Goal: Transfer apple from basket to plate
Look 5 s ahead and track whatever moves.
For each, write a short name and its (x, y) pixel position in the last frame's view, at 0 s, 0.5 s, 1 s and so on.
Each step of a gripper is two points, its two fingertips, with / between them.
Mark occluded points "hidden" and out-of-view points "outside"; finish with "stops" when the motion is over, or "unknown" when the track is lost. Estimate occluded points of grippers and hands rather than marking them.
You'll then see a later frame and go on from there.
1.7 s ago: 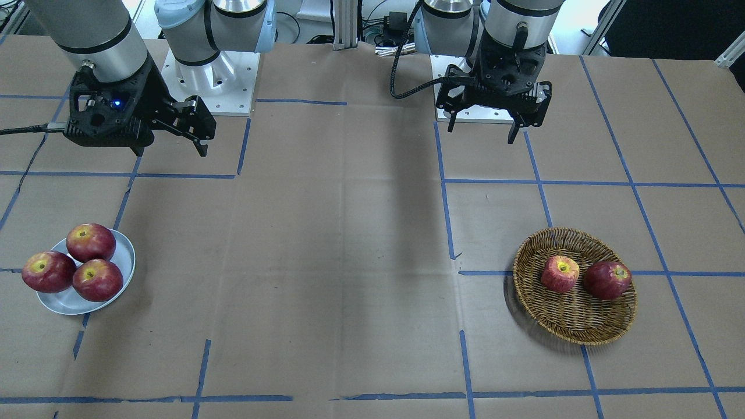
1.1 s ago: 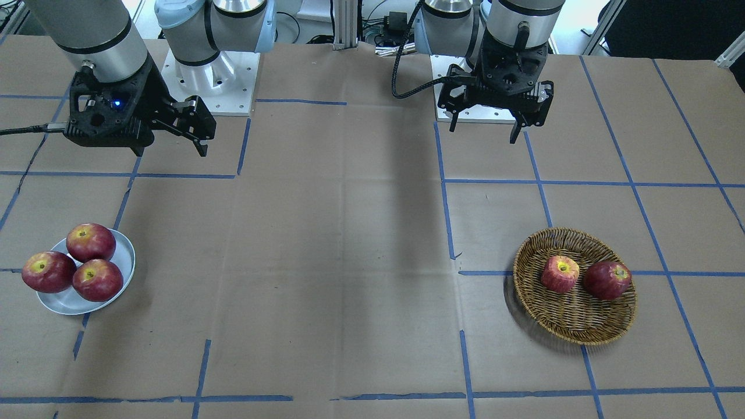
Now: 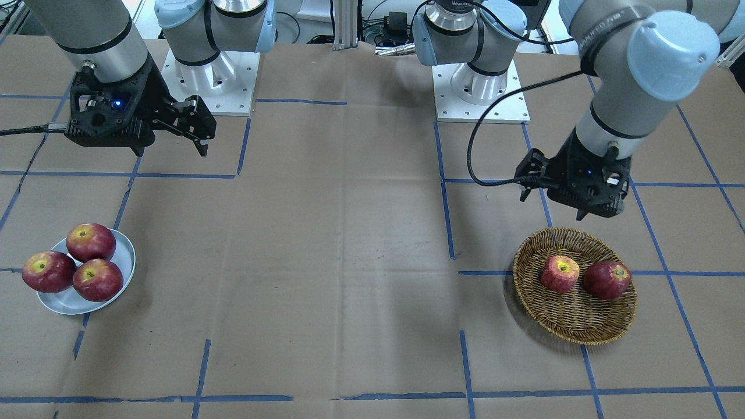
red-yellow apple: (560, 274) (560, 274) (560, 274) (560, 274) (561, 274) (565, 274) (502, 276) (405, 280) (362, 281) (342, 280) (341, 278)
robot's left gripper: (575, 214)/(524, 197) (587, 263)/(540, 247) (587, 281)/(543, 266) (579, 276)/(538, 262) (570, 277)/(537, 266) (574, 277)/(549, 270) (520, 266)/(493, 264) (419, 279)/(393, 280) (369, 286)/(344, 288) (356, 280)/(331, 282) (352, 278)/(328, 279)

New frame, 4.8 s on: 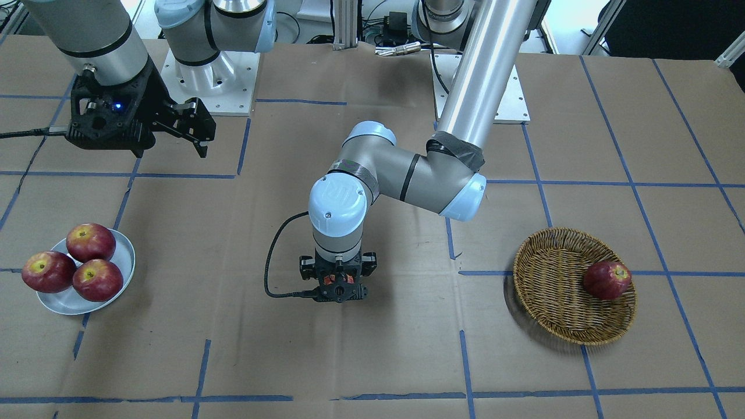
robot's left gripper: (353, 278)/(328, 280) (357, 277)/(323, 279) (363, 269)/(317, 271) (434, 224)/(381, 225) (524, 159)/(467, 151) (525, 160)/(469, 151) (521, 161)/(466, 153) stops
robot's right gripper: (202, 153)/(144, 153) (202, 153)/(144, 153) (203, 153)/(144, 153) (204, 152)/(146, 153) (222, 163)/(165, 163) (308, 201)/(256, 200) (347, 243)/(300, 242) (359, 273)/(316, 272) (361, 281)/(320, 280) (355, 286)/(327, 285) (332, 272)/(304, 272)

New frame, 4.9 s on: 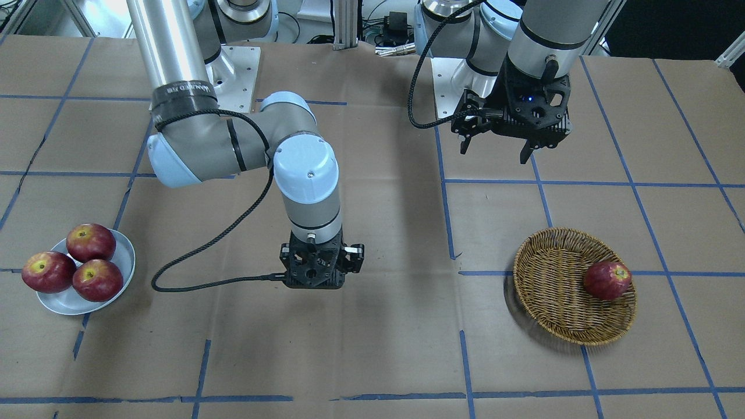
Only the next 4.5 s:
red-yellow apple: hidden hidden (127, 251) (101, 254) (75, 257) (62, 257) stops
robot's right gripper: (341, 277)/(313, 277) (233, 257)/(201, 257) (110, 248)/(77, 254) (83, 252)/(51, 260) (84, 259)/(53, 268) (85, 258)/(39, 269) (74, 239)/(16, 250) (129, 187)/(71, 191) (188, 152)/(130, 151) (197, 148)/(139, 145)

